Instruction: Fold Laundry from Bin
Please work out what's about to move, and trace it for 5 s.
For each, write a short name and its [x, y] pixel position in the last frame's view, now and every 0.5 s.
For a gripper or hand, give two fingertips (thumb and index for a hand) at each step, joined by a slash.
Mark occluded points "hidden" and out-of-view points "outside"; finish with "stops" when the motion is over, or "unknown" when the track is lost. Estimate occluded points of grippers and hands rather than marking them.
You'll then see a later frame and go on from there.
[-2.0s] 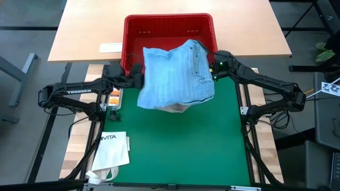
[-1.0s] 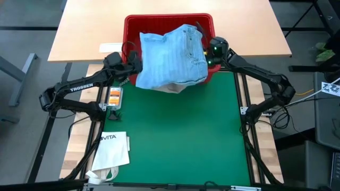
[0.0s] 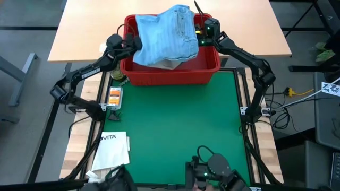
folded clothes stack with blue jeans: [166, 38] [167, 42] [167, 46] [167, 49] [167, 50] [167, 51] [166, 51] [166, 53] stops
left gripper: [150, 41]/[151, 43] [152, 46]/[153, 47] [155, 50]/[155, 51] [154, 52]/[155, 53] [153, 51]/[153, 54] [151, 49]/[150, 54] [148, 45]/[147, 52] [147, 36]/[145, 42] [154, 37]/[152, 43] [161, 48]/[157, 52] [160, 51]/[157, 56]
right gripper: [182, 36]/[182, 38] [182, 41]/[182, 42] [182, 45]/[182, 47] [182, 47]/[182, 49] [183, 47]/[184, 50] [185, 45]/[186, 50] [187, 40]/[189, 47] [190, 28]/[192, 35] [179, 32]/[182, 38] [172, 43]/[176, 48] [174, 46]/[178, 51]
hand on the left: outside outside [132, 173]/[122, 169] [132, 172]/[121, 168] [130, 171]/[119, 167] [126, 171]/[115, 166] [124, 169]/[113, 164] [122, 168]/[111, 163] [131, 173]/[121, 168] [139, 170]/[130, 165] [140, 164]/[130, 159]
hand on the right: [195, 184]/[206, 180] [194, 175]/[205, 170] [194, 166]/[205, 161] [192, 166]/[204, 160] [195, 163]/[206, 158] [200, 159]/[211, 155] [203, 155]/[214, 152] [204, 152]/[214, 148] [190, 159]/[201, 155] [183, 161]/[192, 156] [185, 156]/[194, 152]

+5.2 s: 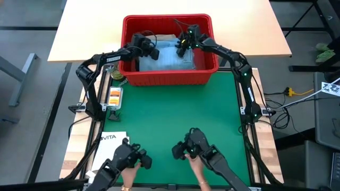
left gripper: [159, 51]/[156, 55] [158, 42]/[154, 47] [156, 48]/[153, 52] [157, 50]/[154, 54] [158, 53]/[154, 57] [159, 56]/[155, 60] [158, 58]/[154, 62] [155, 55]/[152, 59] [153, 44]/[149, 50] [151, 65]/[148, 71] [141, 82]/[140, 86]
right gripper: [174, 46]/[178, 51] [175, 38]/[180, 44] [177, 45]/[181, 50] [176, 47]/[180, 53] [176, 50]/[179, 55] [175, 52]/[179, 58] [175, 55]/[178, 61] [176, 53]/[179, 59] [181, 44]/[184, 51] [182, 56]/[184, 65] [193, 73]/[194, 83]
hand on the left: [140, 163]/[130, 159] [138, 163]/[127, 159] [135, 157]/[126, 154] [137, 157]/[128, 154] [136, 168]/[128, 164] [135, 180]/[128, 175] [134, 184]/[127, 180] [133, 184]/[126, 180] outside outside outside
hand on the right: [186, 155]/[195, 151] [185, 157]/[195, 151] [191, 154]/[198, 150] [190, 154]/[198, 150] [191, 166]/[198, 161] [191, 178]/[199, 172] [194, 183]/[201, 176] [196, 182]/[203, 177] outside outside outside

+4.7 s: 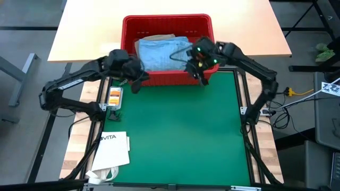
left gripper: [150, 74]/[147, 79] [135, 87]/[135, 91] [133, 94]/[133, 98] [133, 96]/[133, 100] [134, 97]/[134, 100] [134, 97]/[134, 101] [134, 101]/[134, 105] stops
right gripper: [182, 61]/[184, 71] [200, 81]/[200, 91] [213, 90]/[213, 97] [218, 94]/[218, 100] [215, 97]/[215, 103] [214, 96]/[214, 101] [214, 97]/[214, 102] [213, 101]/[213, 107] [212, 106]/[212, 112] [210, 111]/[210, 117] [210, 111]/[210, 117]

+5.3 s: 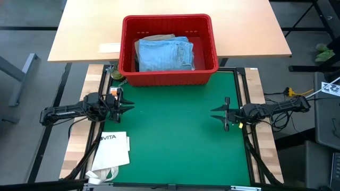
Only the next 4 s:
right gripper: [210, 110]/[210, 116] [210, 112]/[210, 114] [210, 112]/[210, 114] [210, 112]/[210, 114] [210, 112]/[210, 114] [212, 110]/[212, 111] [213, 105]/[213, 106] stops

